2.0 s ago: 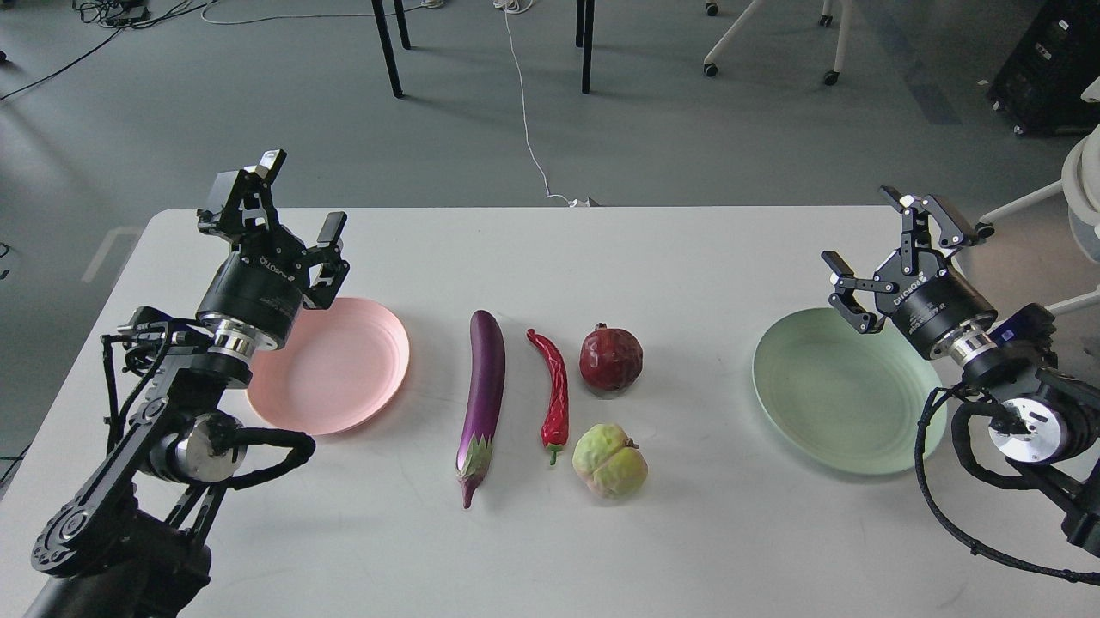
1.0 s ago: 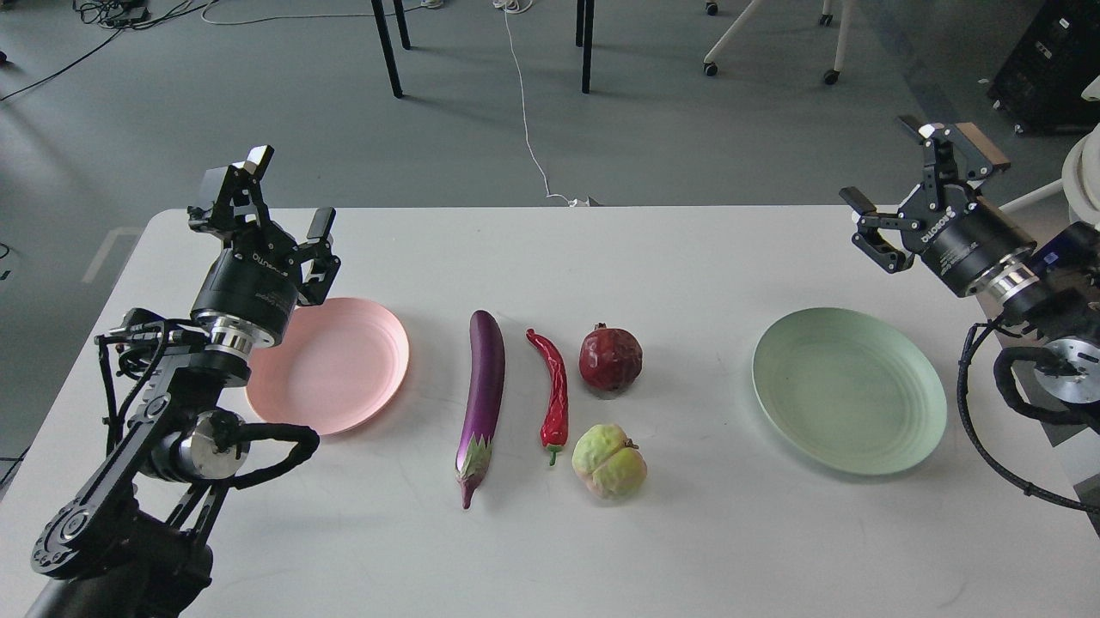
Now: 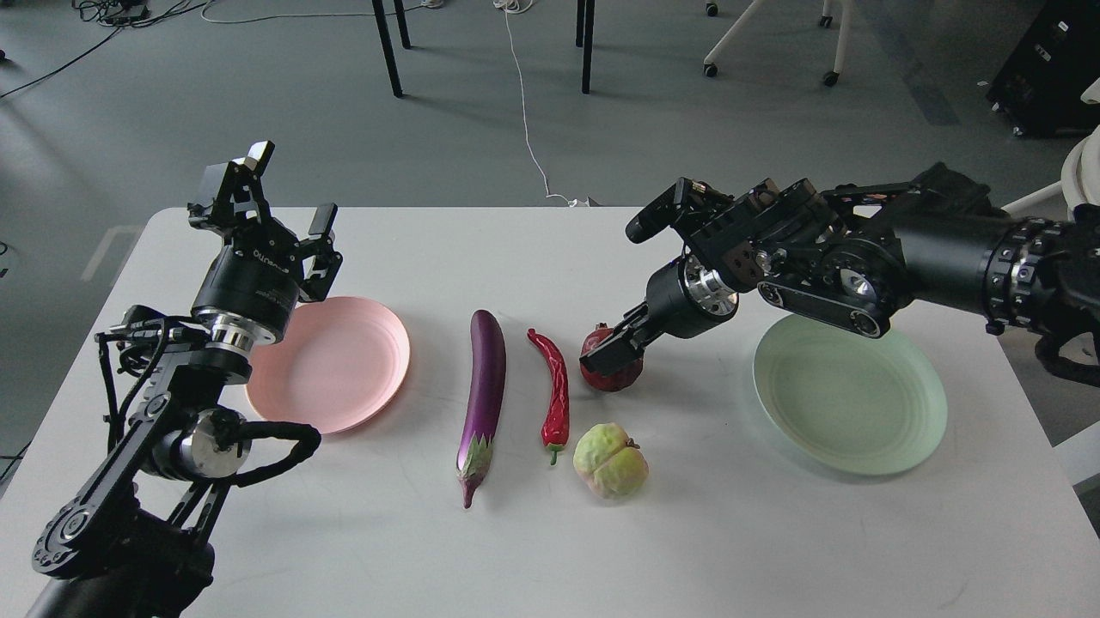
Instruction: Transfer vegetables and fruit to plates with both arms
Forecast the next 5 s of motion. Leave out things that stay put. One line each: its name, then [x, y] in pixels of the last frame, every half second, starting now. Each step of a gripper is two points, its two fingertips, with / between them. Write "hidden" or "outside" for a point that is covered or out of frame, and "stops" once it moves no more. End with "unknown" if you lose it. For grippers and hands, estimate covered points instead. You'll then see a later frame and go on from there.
dark red pomegranate: [610, 359] [608, 359] [608, 365] [709, 270] [867, 330] [865, 331] [873, 340] hidden hidden [873, 340] [873, 340]
yellow-green bumpy fruit: [610, 462] [610, 462] [610, 462] [610, 462] [610, 462] [610, 462] [610, 462] [610, 462] [630, 433] [666, 384] [781, 360]
robot's right gripper: [587, 367]/[628, 327] [589, 380]/[627, 342] [586, 369]/[604, 349] [678, 261]/[701, 240] [847, 326]/[873, 304] [840, 328]/[887, 289] [650, 373]/[683, 326] [577, 455]/[606, 402] [592, 476]/[612, 437] [611, 431]/[627, 402] [808, 364]/[829, 335]

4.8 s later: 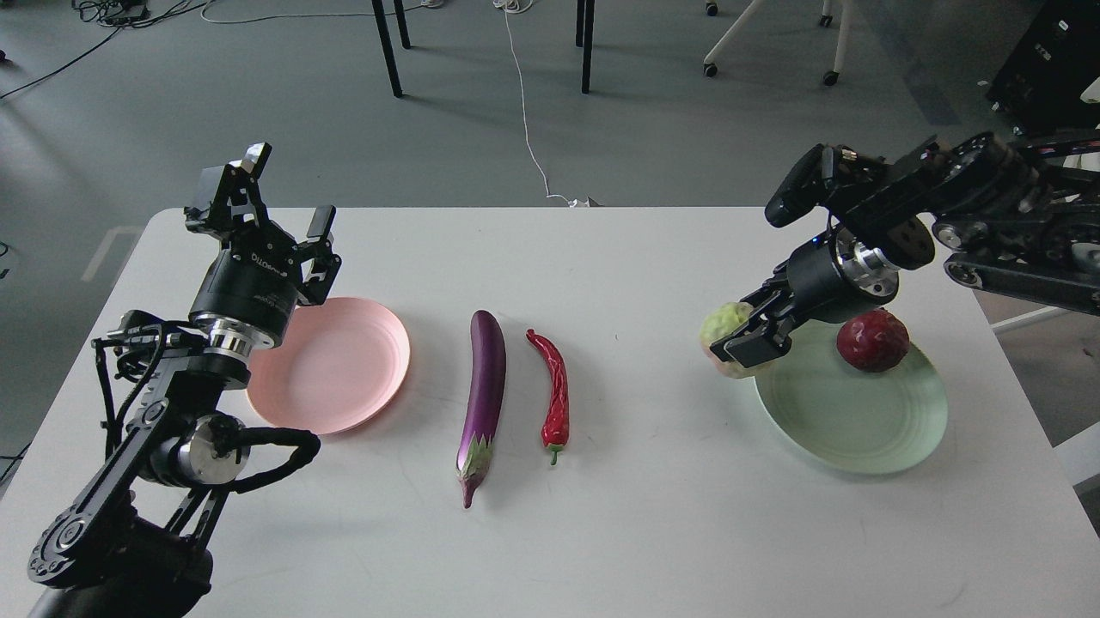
yellow-green bumpy fruit: [737, 340] [857, 396] [855, 403] stops
long purple eggplant: [481, 405] [481, 405] [481, 405] [481, 405] [481, 405] [481, 405] [481, 405] [479, 404] [475, 367] [392, 352] [338, 368]
robot's left gripper: [270, 148]/[334, 204] [272, 147]/[335, 204] [265, 143]/[328, 200] [332, 138]/[370, 200] [515, 334]/[466, 323] [508, 361]/[452, 347] [519, 380]/[463, 367] [506, 382]/[485, 378] [491, 358]/[480, 357] [429, 305]/[417, 305] [362, 334]/[323, 335]
robot's right gripper: [732, 348]/[751, 320] [839, 411]/[874, 369] [771, 309]/[816, 298] [834, 140]/[787, 209] [862, 133]/[807, 199] [876, 133]/[820, 200] [877, 133]/[820, 200] stops

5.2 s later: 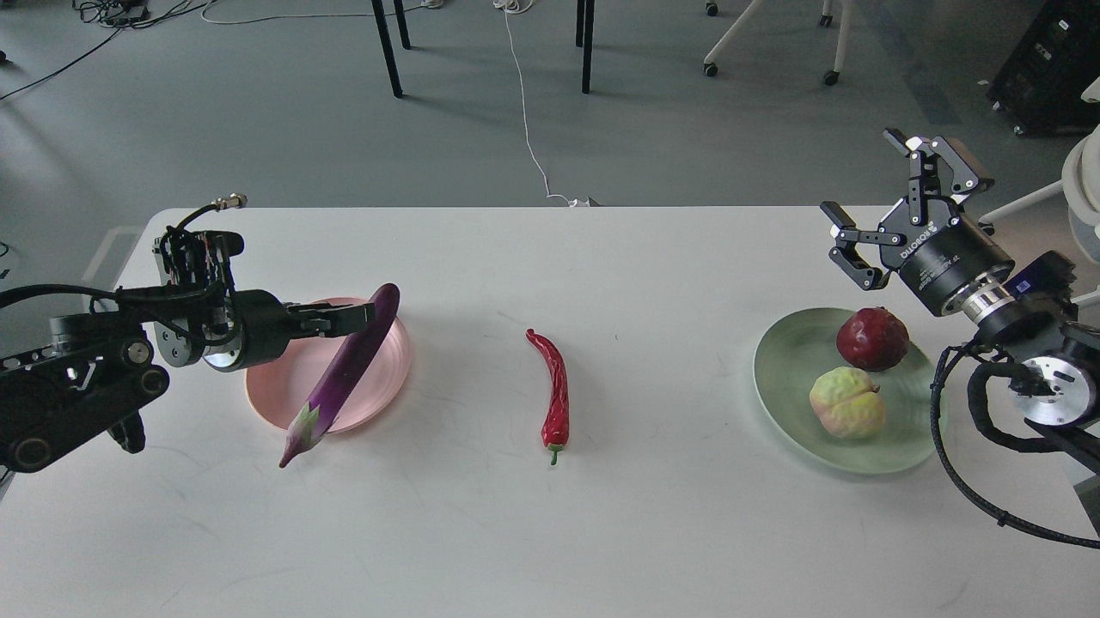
red chili pepper: [555, 393] [555, 393] [555, 393] [555, 393] [555, 393] [552, 388] [453, 338] [355, 288] [286, 331] [300, 359] [306, 369]
robot's left gripper: [376, 313]/[321, 316] [526, 283]/[471, 280] [617, 359]/[557, 343] [587, 388]/[527, 369] [575, 401]/[544, 391] [561, 393]/[556, 392] [469, 342]/[462, 339] [362, 293]/[355, 291] [305, 338]/[284, 334] [326, 323]/[265, 316] [406, 79]/[404, 148]
robot's right gripper: [886, 132]/[828, 199] [888, 132]/[830, 199] [977, 127]/[896, 186] [982, 136]/[900, 194] [983, 136]/[901, 194] [982, 140]/[901, 197] [976, 145]/[897, 202] [967, 149]/[889, 207] [966, 148]/[888, 206] [963, 147]/[886, 206] [914, 132]/[850, 194]

